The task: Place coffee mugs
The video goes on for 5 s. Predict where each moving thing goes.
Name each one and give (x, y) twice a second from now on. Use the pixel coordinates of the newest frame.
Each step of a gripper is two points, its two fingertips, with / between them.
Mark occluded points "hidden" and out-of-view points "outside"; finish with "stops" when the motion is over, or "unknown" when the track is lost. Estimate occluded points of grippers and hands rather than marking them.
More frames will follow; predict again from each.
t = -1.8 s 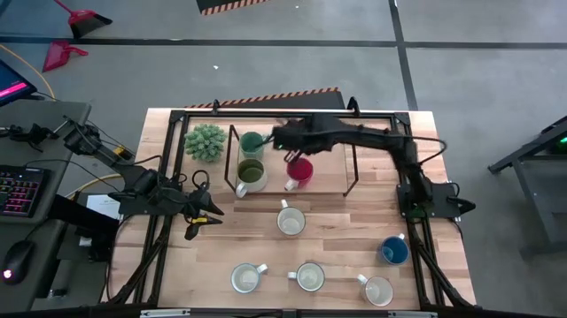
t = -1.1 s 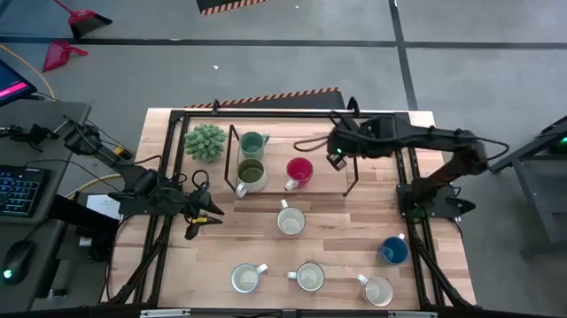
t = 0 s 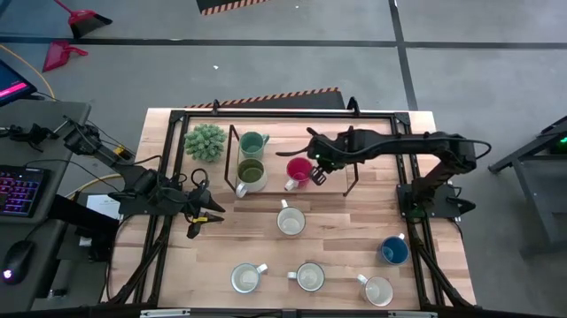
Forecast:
red and white mug: (299, 173) (299, 173) (294, 173) (292, 173) (288, 172) (285, 171) (284, 172) (282, 173) stops
robot's right gripper: (322, 163)/(322, 163) (314, 172)/(314, 172) (310, 174)/(310, 174) (310, 175)/(310, 175) (303, 176)/(303, 176) (303, 172)/(303, 172) (299, 164)/(299, 164) (296, 166)/(296, 166) (295, 170)/(295, 170) (294, 164)/(294, 164) (291, 167)/(291, 167)

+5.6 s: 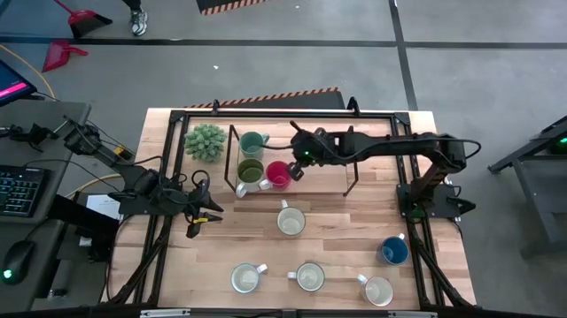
robot's left gripper: (223, 212)/(222, 218) (224, 212)/(223, 218) (228, 209)/(227, 215) (229, 208)/(228, 215) (230, 203)/(230, 209) (230, 203)/(230, 210) (228, 214)/(227, 221) stops
robot's right gripper: (293, 153)/(293, 153) (324, 171)/(324, 171) (338, 189)/(338, 189) (336, 213)/(336, 213) (319, 218)/(319, 216) (294, 211)/(294, 203) (289, 214)/(290, 206) (289, 213)/(290, 206) (289, 214)/(290, 207) (290, 217)/(291, 210) (290, 215)/(291, 212)

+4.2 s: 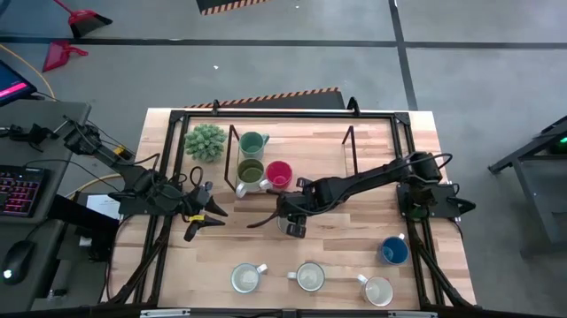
white mug with dark rim: (291, 220) (289, 222) (286, 225) (282, 218) (279, 167) (291, 124) (292, 124) (282, 138) (281, 142) (280, 145) (279, 147)
robot's right gripper: (290, 215)/(291, 207) (290, 217)/(291, 211) (291, 215)/(291, 214) (275, 214)/(275, 214) (279, 153)/(279, 153) (294, 104)/(294, 104) (298, 119)/(298, 119) (286, 133)/(286, 133) (287, 138)/(287, 138) stops

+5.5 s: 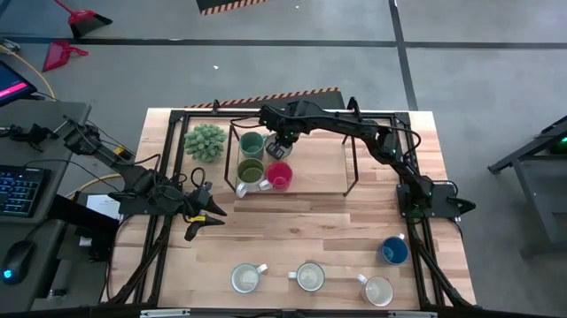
robot's left gripper: (227, 216)/(225, 223) (227, 216)/(225, 223) (227, 216)/(225, 223) (226, 216)/(225, 223) (227, 214)/(225, 221) (228, 211)/(227, 218) (230, 208)/(229, 215) (231, 203)/(231, 210) (231, 197)/(230, 205) (236, 193)/(235, 202) (249, 223)/(248, 232)
robot's right gripper: (284, 141)/(285, 140) (284, 141)/(285, 139) (282, 141)/(286, 136) (283, 134)/(287, 129) (292, 154)/(295, 148) (316, 177)/(317, 169) (344, 192)/(346, 186) (340, 224)/(338, 218) stops

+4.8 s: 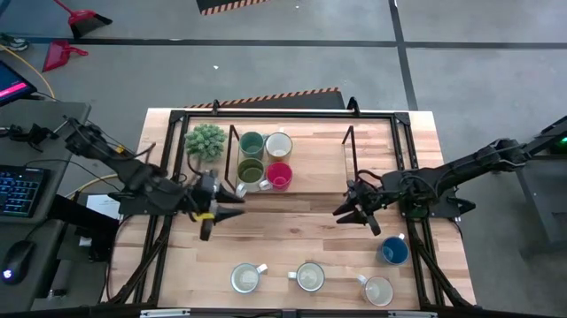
white patterned mug: (247, 277) (247, 277) (247, 277) (247, 277) (247, 277) (247, 277) (252, 271) (269, 255) (285, 224) (296, 185) (308, 153)
robot's left gripper: (245, 202)/(245, 211) (251, 241)/(250, 250) (248, 253)/(248, 262) (241, 264)/(242, 273) (240, 261)/(242, 270) (242, 262)/(244, 271) (248, 261)/(248, 262) (269, 248)/(269, 249) (278, 212)/(279, 212) (286, 162)/(286, 162) (298, 144)/(298, 144)
robot's right gripper: (336, 222)/(333, 216) (337, 223)/(335, 217) (339, 224)/(337, 218) (337, 217)/(335, 211) (338, 219)/(336, 213) (338, 219)/(336, 213) (338, 219)/(336, 213) (338, 218)/(336, 212) (344, 225)/(340, 218) (368, 216)/(362, 209) (363, 212)/(358, 204)

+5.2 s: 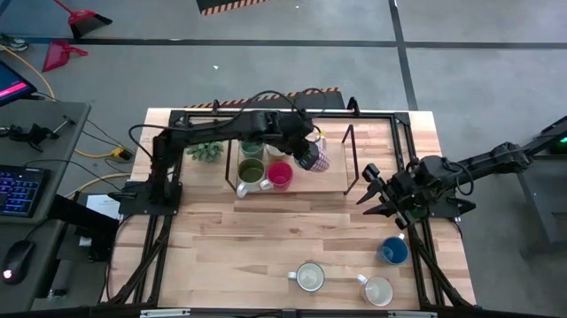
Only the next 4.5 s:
white patterned mug: (315, 156) (312, 166) (309, 177) (309, 187) (309, 191) (308, 191) (308, 192) (306, 179) (311, 153) (322, 144)
robot's left gripper: (307, 150)/(307, 150) (307, 160)/(307, 160) (301, 166)/(301, 166) (303, 174)/(303, 174) (306, 179)/(306, 179) (308, 178)/(308, 179) (309, 173)/(309, 177) (276, 148)/(279, 158) (232, 175)/(231, 185) (209, 216)/(205, 225)
robot's right gripper: (363, 212)/(358, 205) (353, 201)/(350, 193) (338, 179)/(339, 172) (324, 181)/(324, 173) (320, 185)/(319, 177) (319, 182)/(319, 180) (319, 183)/(319, 181) (318, 172)/(318, 170) (322, 147)/(322, 145) (335, 145)/(337, 144)

